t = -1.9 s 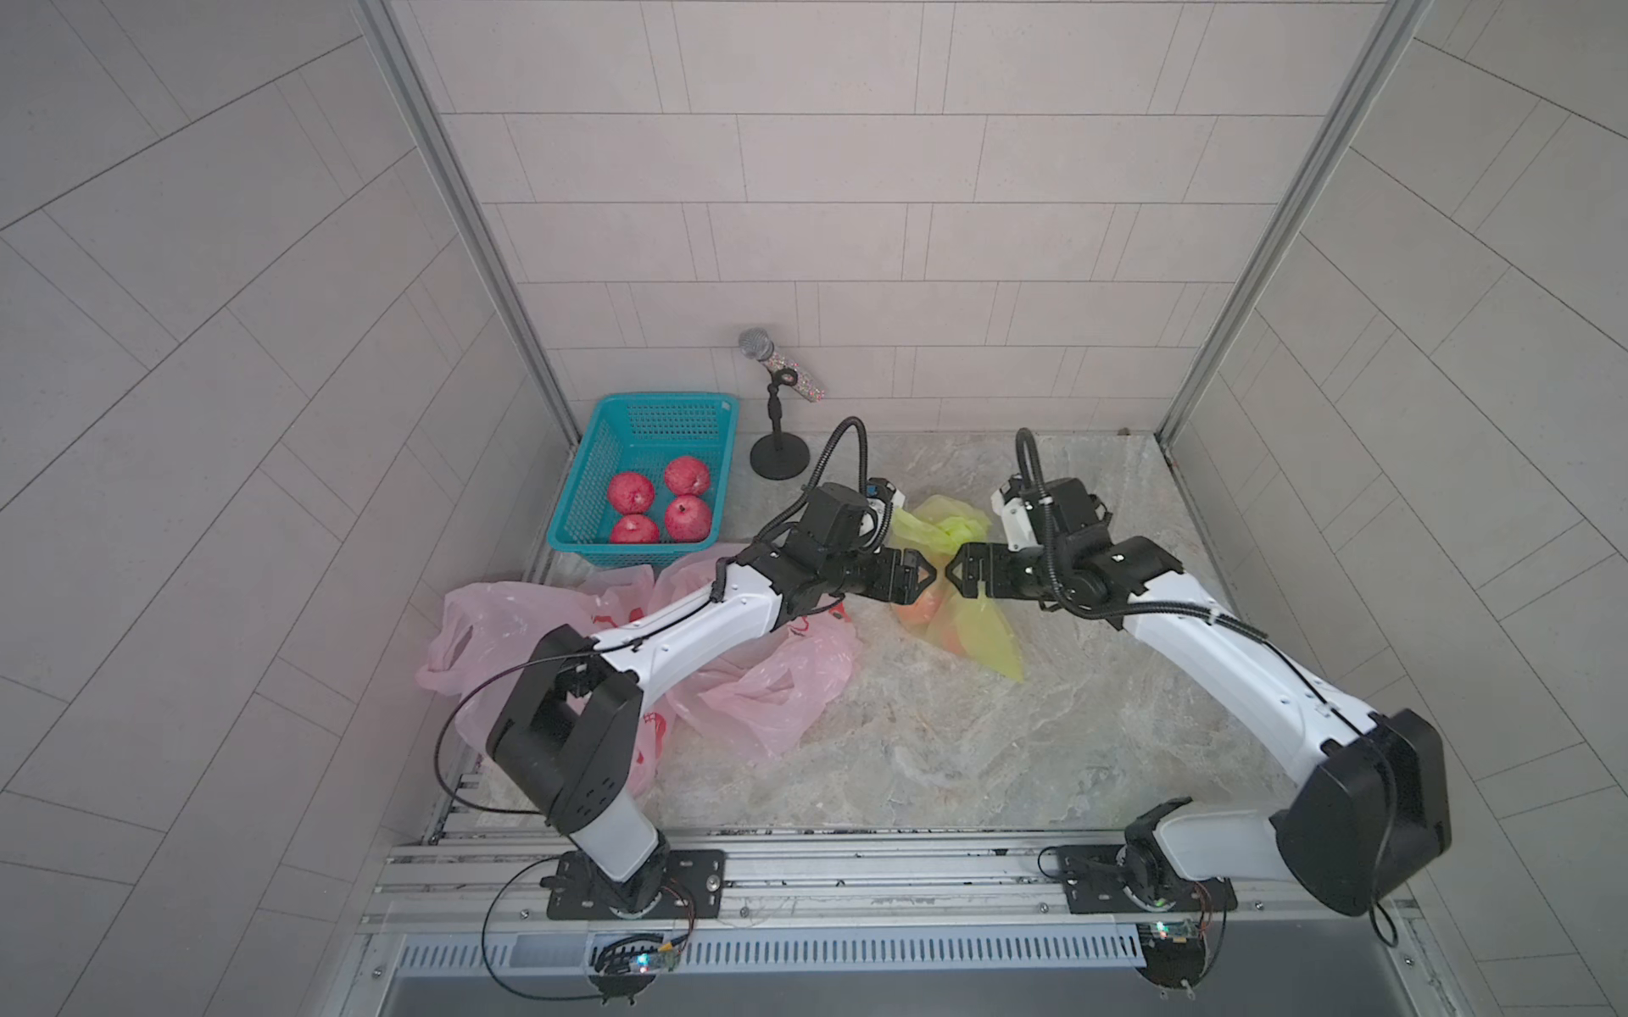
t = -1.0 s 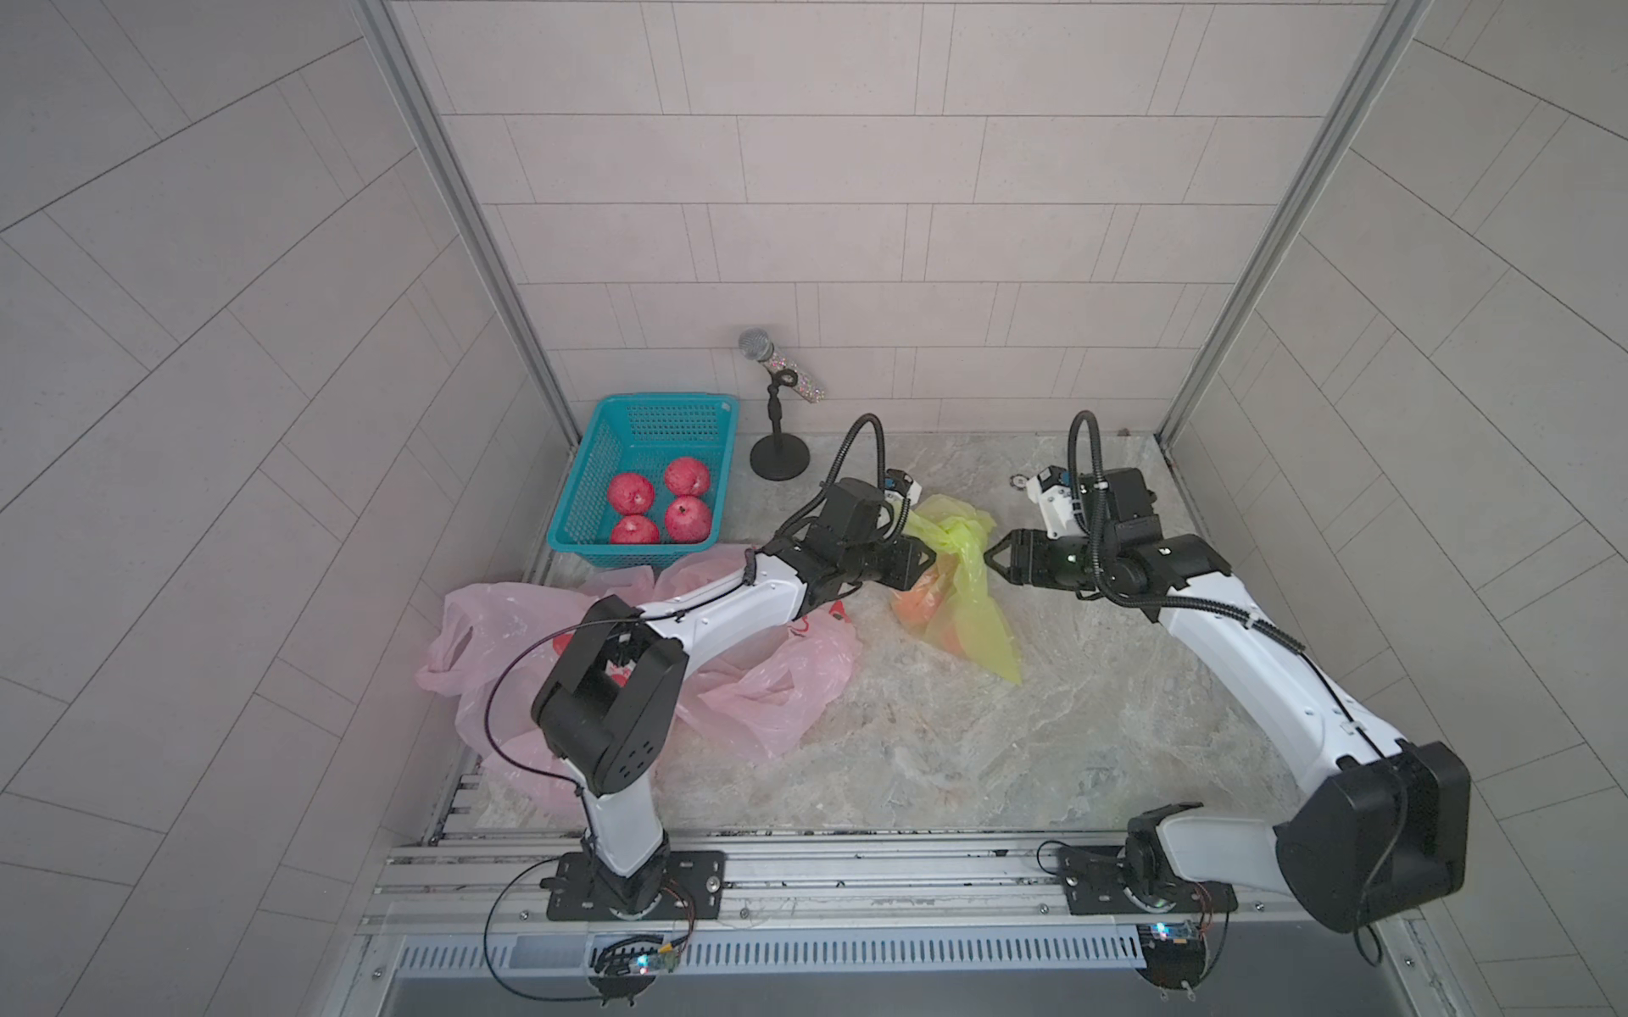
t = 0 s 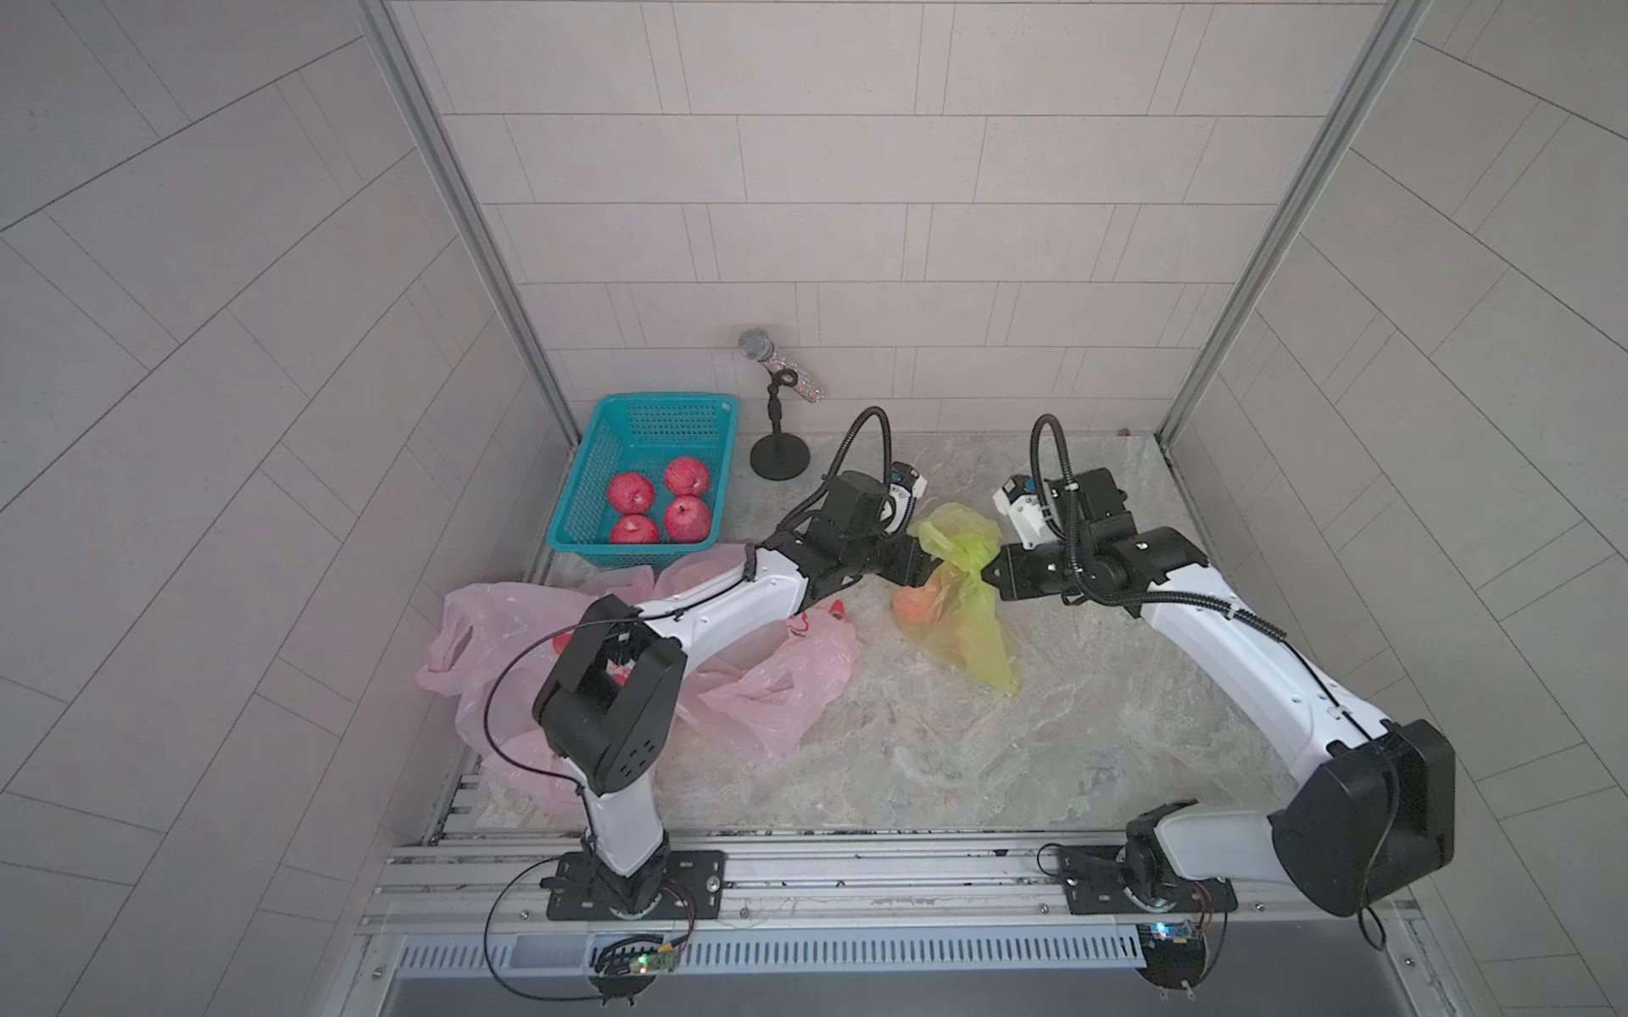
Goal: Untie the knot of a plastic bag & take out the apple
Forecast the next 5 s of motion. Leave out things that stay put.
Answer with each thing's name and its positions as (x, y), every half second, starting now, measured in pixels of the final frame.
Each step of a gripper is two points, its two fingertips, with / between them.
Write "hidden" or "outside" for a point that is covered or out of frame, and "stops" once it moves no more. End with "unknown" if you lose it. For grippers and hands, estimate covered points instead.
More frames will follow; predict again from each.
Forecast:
left gripper: (941, 559)/(939, 564) (916, 555)/(914, 562) (890, 552)/(890, 559) (879, 544)/(879, 552) (891, 531)/(891, 539) (904, 529)/(903, 536) (917, 541)/(914, 548) (920, 552)/(917, 558) (923, 547)/(920, 555) (916, 527)/(914, 534) (907, 504)/(907, 512)
right gripper: (982, 570)/(984, 577) (995, 588)/(997, 596) (1007, 607)/(1010, 614) (1000, 603)/(1002, 611) (961, 567)/(964, 574) (950, 572)/(954, 580) (945, 582)/(950, 590) (947, 584)/(952, 591) (955, 587)/(960, 594) (959, 618)/(964, 627) (961, 654)/(966, 664)

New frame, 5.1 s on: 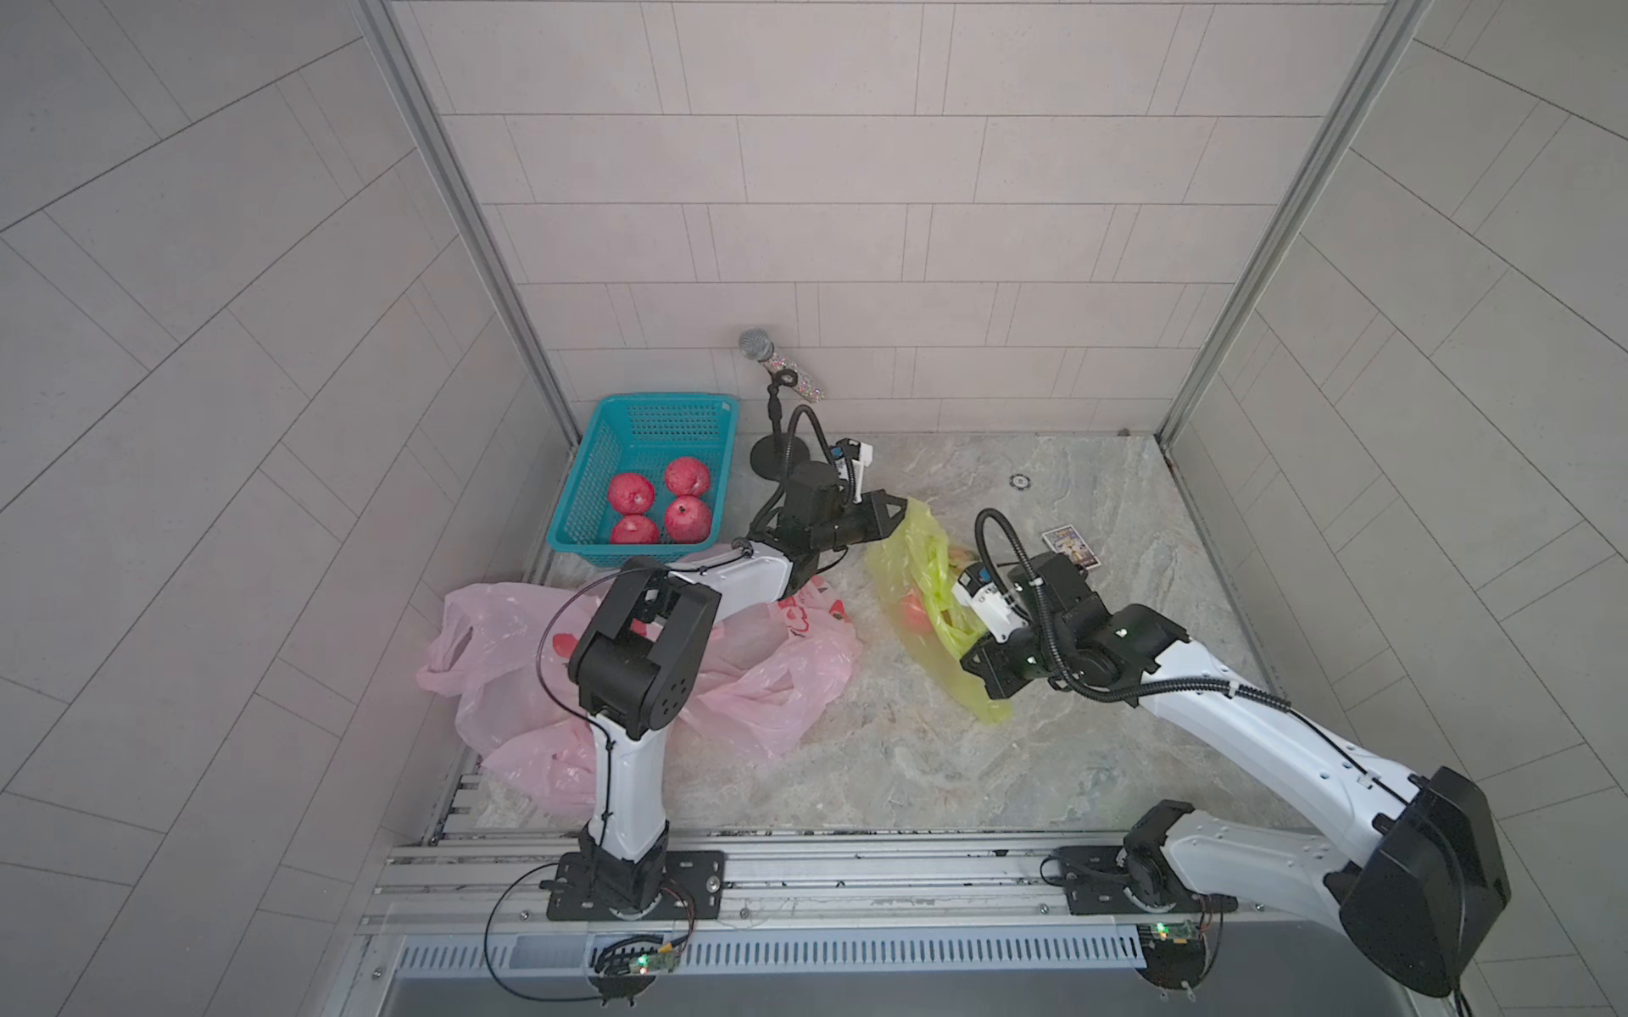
yellow plastic bag: (936, 605) (939, 599) (940, 606) (936, 610) (934, 610) (931, 610) (927, 606) (927, 603) (918, 593) (903, 598) (906, 581)
red apple: (921, 610) (925, 609) (934, 609) (950, 625) (969, 637) (979, 643) (977, 643) (975, 640) (962, 632) (948, 628) (942, 625)
left gripper: (906, 501)/(906, 508) (906, 491)/(906, 499) (905, 501)/(905, 511) (893, 538)/(897, 559) (905, 571)/(916, 593) (903, 591)/(905, 600) (897, 588)/(897, 596) (893, 579)/(893, 587) (806, 579)/(806, 586) (778, 601)/(778, 610) (816, 574)/(813, 587)
right gripper: (961, 659)/(967, 669) (954, 617)/(959, 627) (960, 566)/(962, 574) (941, 575)/(943, 582) (939, 575)/(942, 582) (946, 577)/(948, 587) (919, 567)/(915, 589) (941, 576)/(943, 583) (1004, 569)/(1007, 577) (1013, 582)/(1016, 590) (979, 560)/(984, 571)

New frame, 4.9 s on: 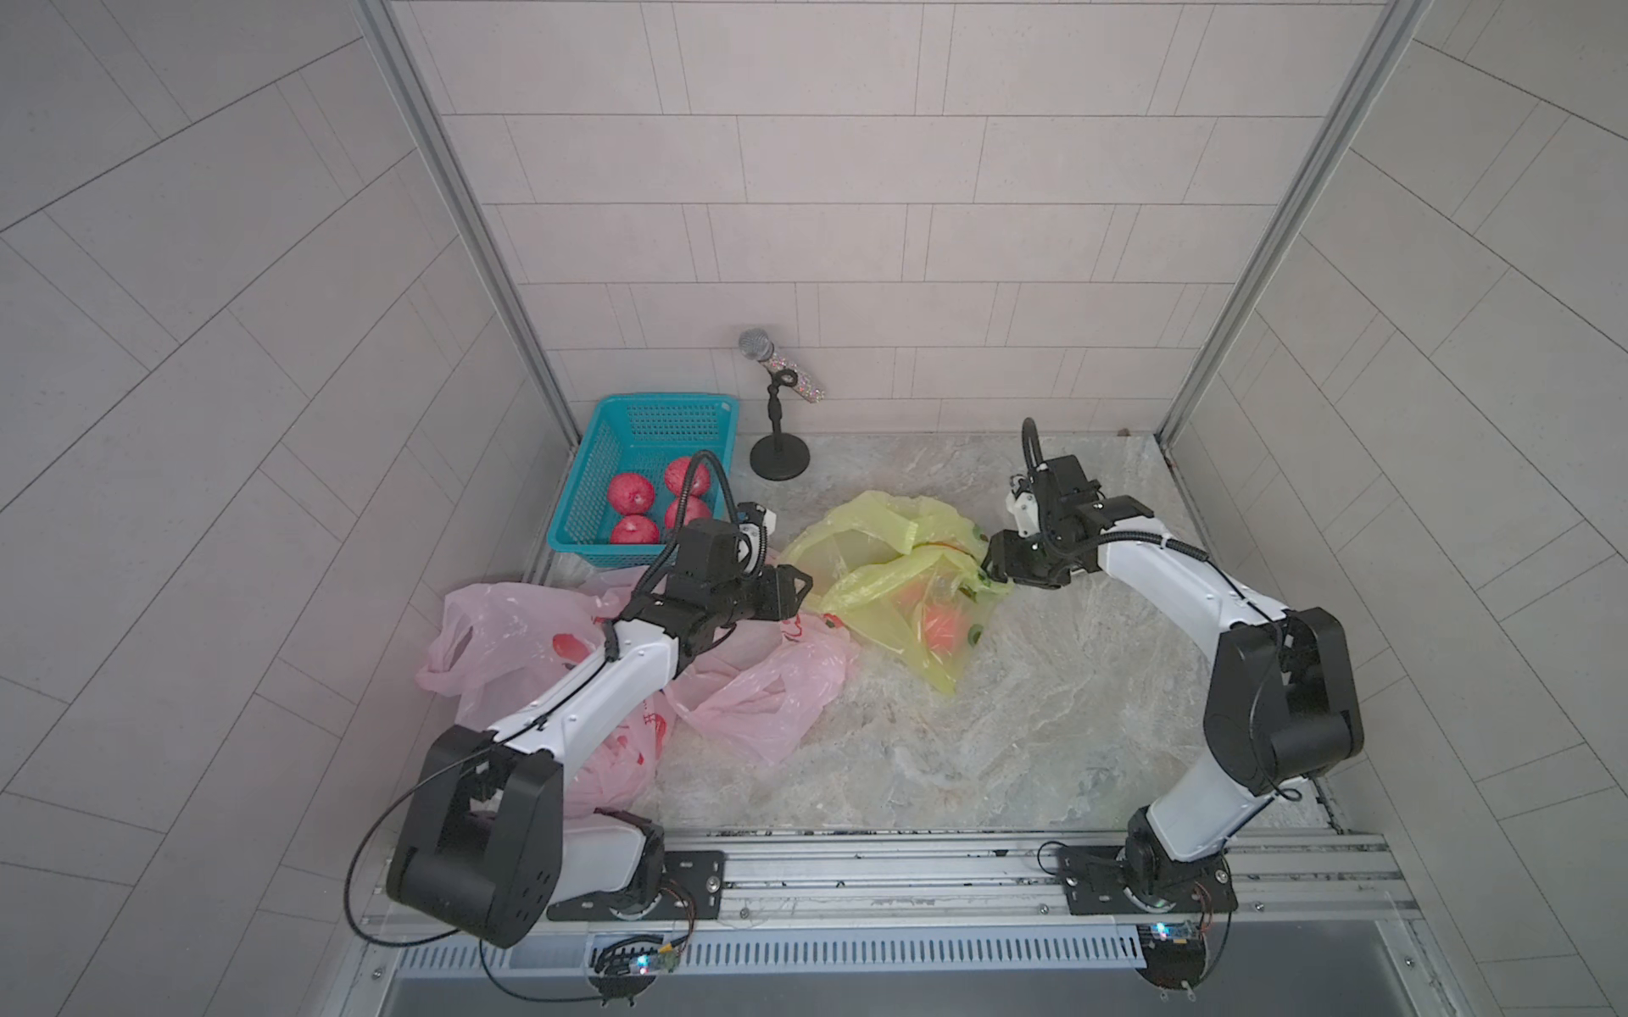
red apple: (941, 625) (948, 625) (945, 627) (942, 622) (933, 592) (909, 565) (911, 580) (936, 618) stops
left gripper: (811, 577)/(809, 590) (847, 556)/(841, 569) (895, 542)/(886, 554) (930, 557)/(920, 572) (912, 535)/(902, 545) (875, 527)/(864, 535) (862, 531)/(852, 539) (870, 531)/(860, 539) (864, 531)/(853, 539) (862, 540)/(852, 547) (858, 543)/(850, 551)
right gripper: (982, 562)/(987, 572) (961, 547)/(968, 568) (946, 569)/(956, 589) (946, 615)/(958, 634) (960, 658)/(973, 674) (970, 652)/(981, 669) (930, 613)/(940, 629) (860, 572)/(870, 585) (911, 642)/(919, 655) (974, 647)/(981, 660) (972, 640)/(978, 652)

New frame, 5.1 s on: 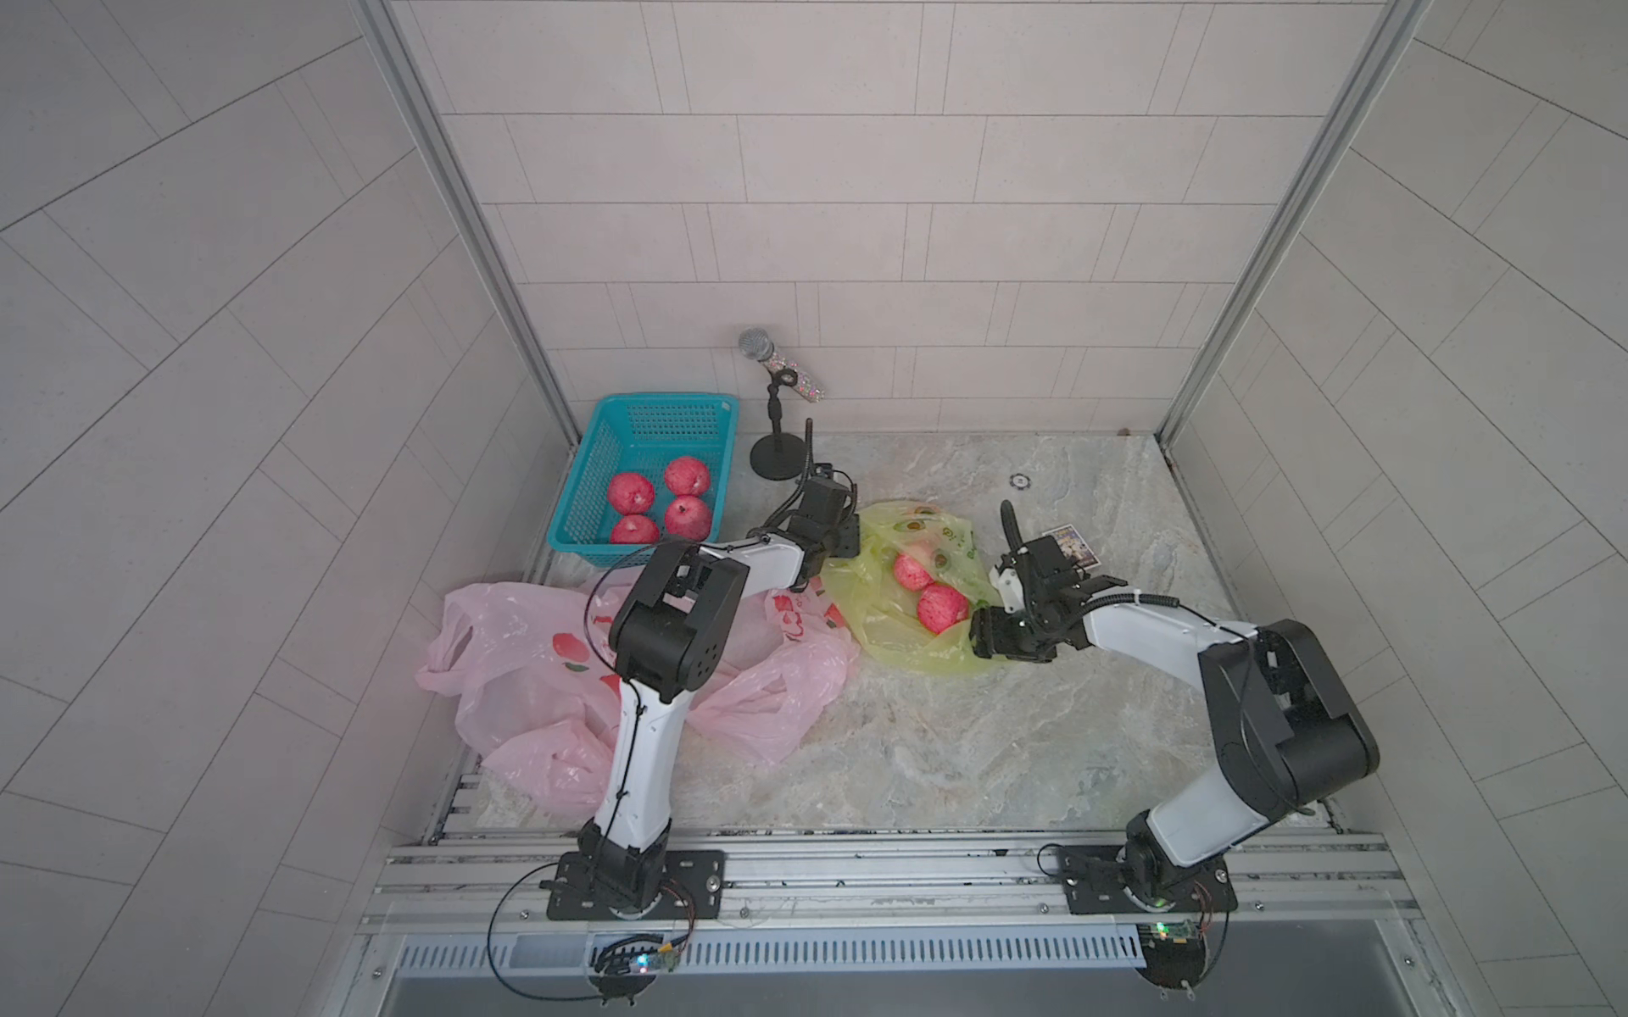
red apple: (941, 608) (951, 613) (946, 613) (944, 610) (954, 618) (956, 615) (956, 616) (934, 600) (851, 532) (726, 431) (678, 441)
left gripper: (857, 544)/(850, 552) (877, 529)/(870, 558) (911, 542)/(895, 577) (939, 603)/(918, 638) (961, 615)/(936, 648) (977, 620)/(949, 653) (976, 618)/(948, 651) (950, 602)/(921, 635) (868, 535)/(844, 569) (744, 429)/(735, 467) (706, 443)/(671, 462)
right gripper: (972, 638)/(977, 651) (972, 640)/(977, 653) (959, 636)/(967, 648) (964, 613)/(972, 625) (987, 656)/(995, 664) (982, 653)/(989, 661) (985, 659)/(993, 666) (986, 655)/(993, 663) (978, 637)/(987, 649) (963, 602)/(982, 627) (951, 567)/(974, 592)

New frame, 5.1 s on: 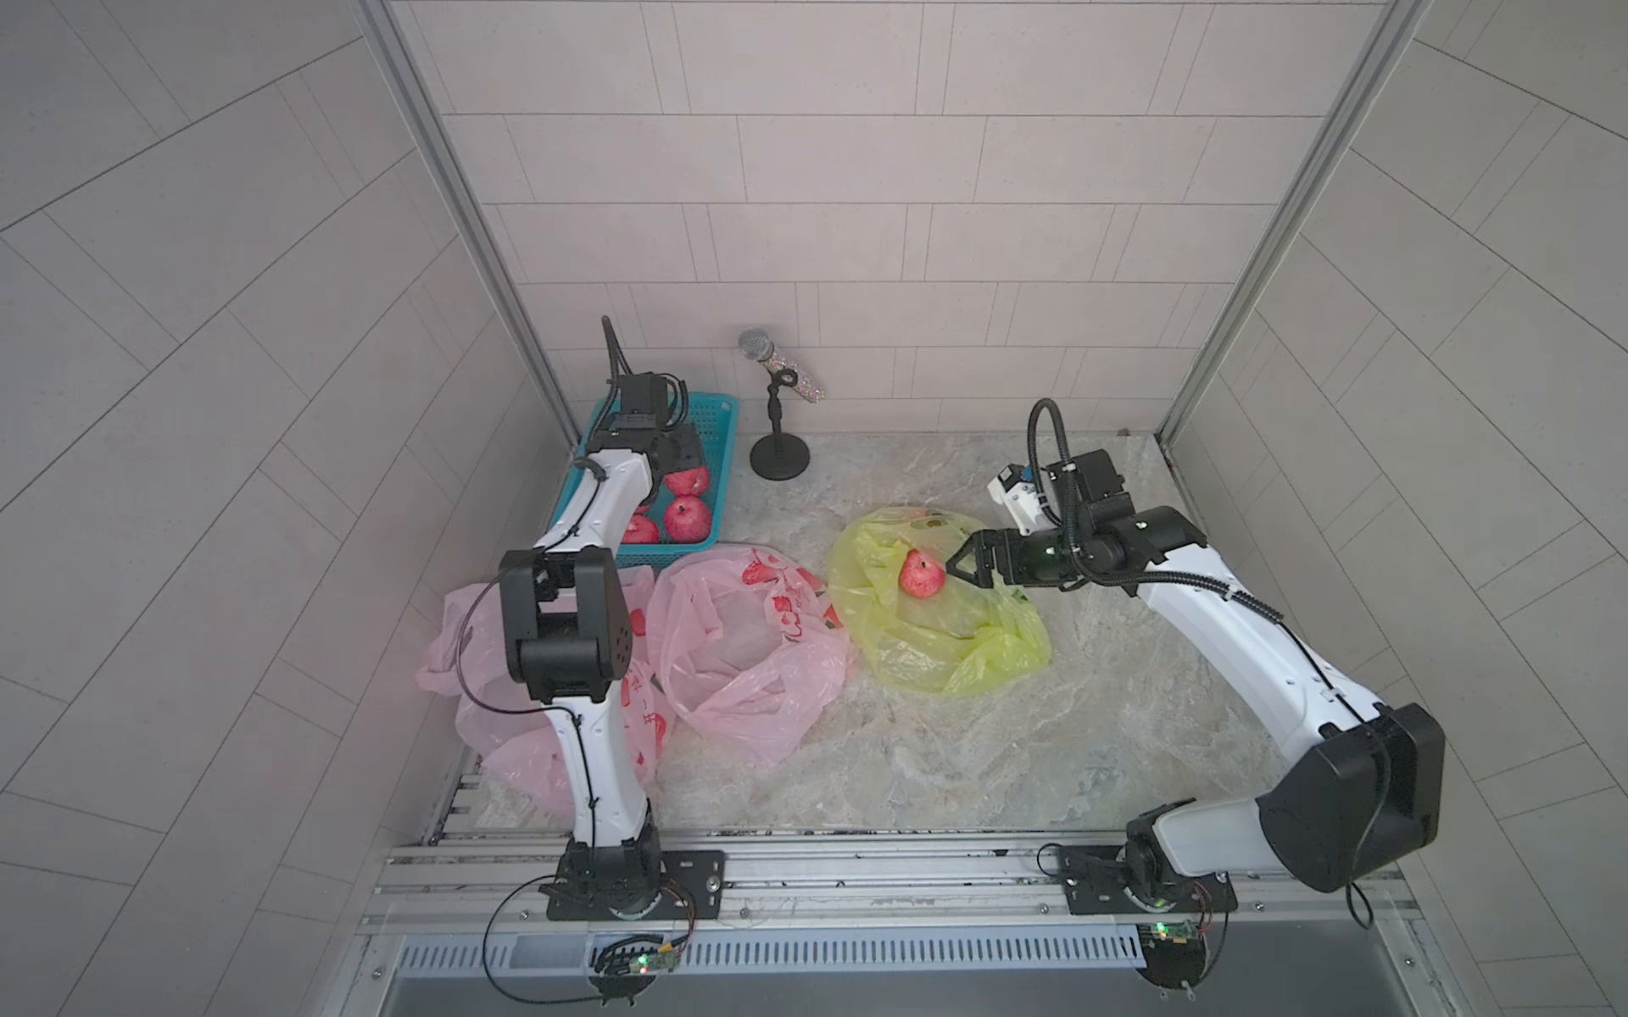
red apple: (669, 445) (667, 459) (664, 477) (662, 491) stops
left gripper: (700, 447)/(659, 463) (695, 463)/(650, 475) (692, 478)/(645, 490) (696, 480)/(644, 494) (752, 453)/(715, 481) (866, 487)/(855, 529) (939, 577)/(918, 616) (952, 582)/(932, 620) (951, 569)/(933, 607) stops
right gripper: (949, 559)/(972, 585) (941, 542)/(964, 563) (935, 534)/(959, 551) (932, 529)/(957, 546) (940, 527)/(962, 545) (950, 534)/(965, 549) stops

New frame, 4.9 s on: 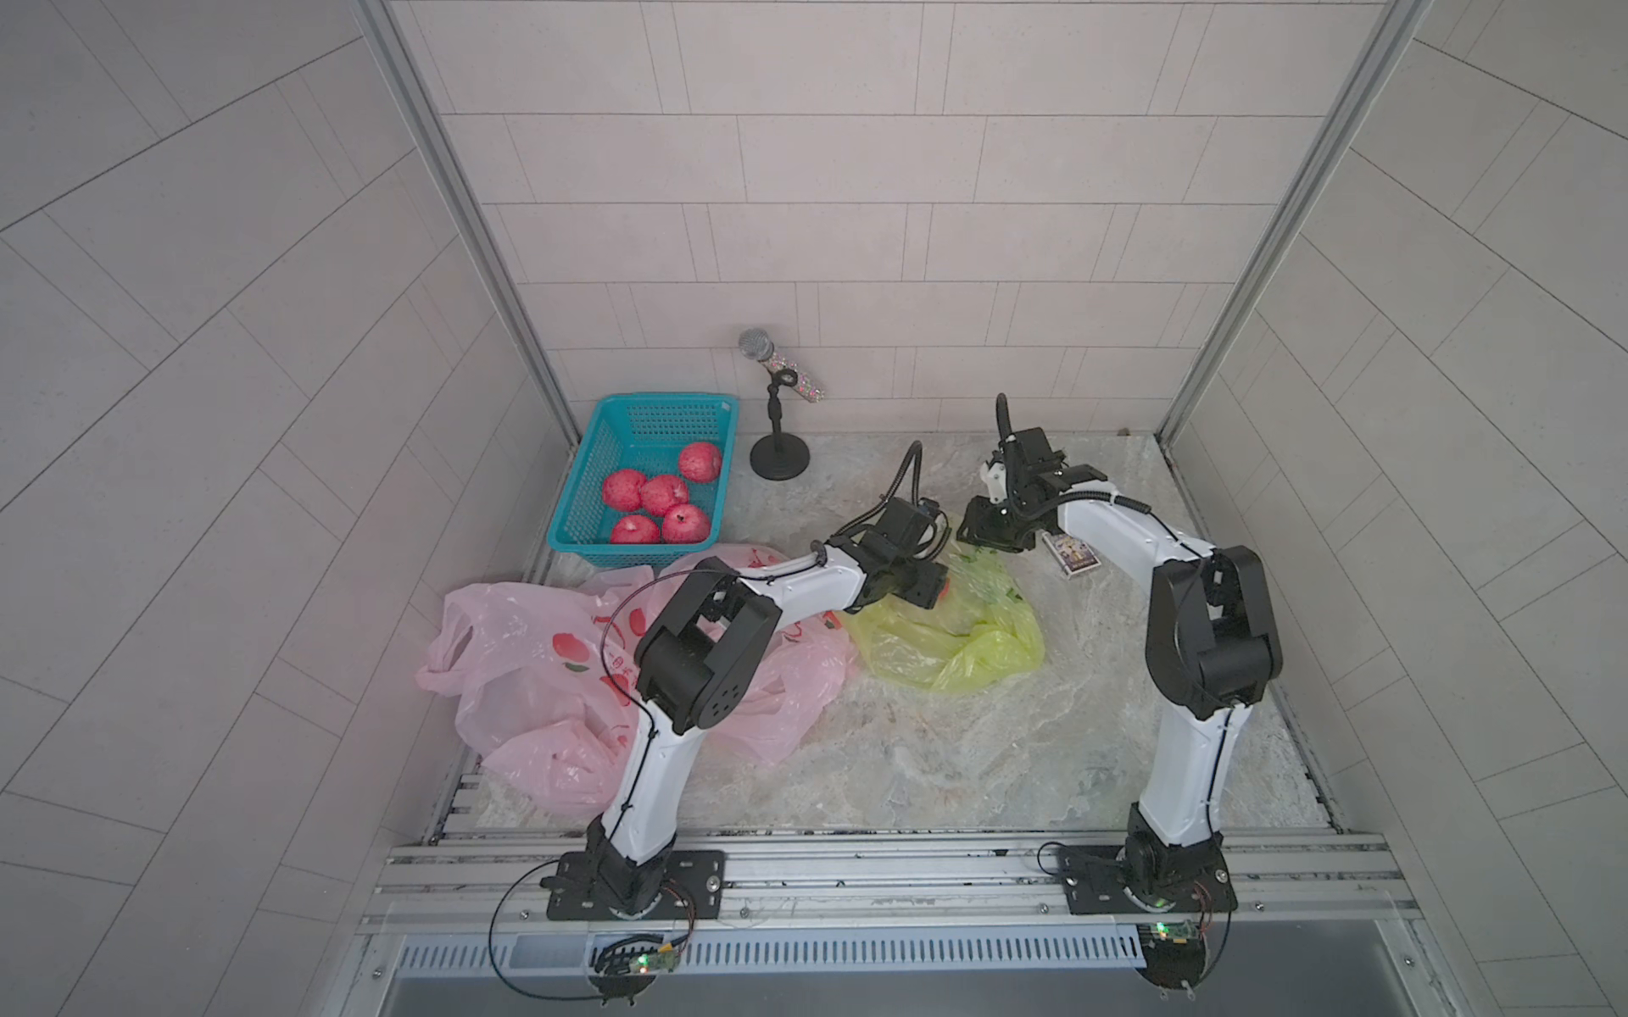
red apple: (931, 585) (918, 582) (810, 493) (723, 449) (677, 448) (660, 453) (662, 462) stops
left gripper: (946, 570)/(928, 608) (933, 575)/(908, 615) (826, 479)/(811, 522) (744, 436)/(725, 471) (703, 442)/(665, 463) (688, 449)/(641, 465) (691, 449)/(643, 466) (722, 434)/(684, 463) (823, 483)/(815, 524) (837, 529)/(825, 570) (873, 554)/(856, 595)
right gripper: (956, 529)/(967, 542) (956, 529)/(967, 542) (954, 515)/(970, 531) (951, 512)/(970, 532) (942, 522)/(964, 541) (936, 524)/(959, 541) (932, 521)/(955, 536) (921, 518)/(944, 534) (890, 517)/(913, 534) (884, 519)/(904, 536) (906, 521)/(920, 532)

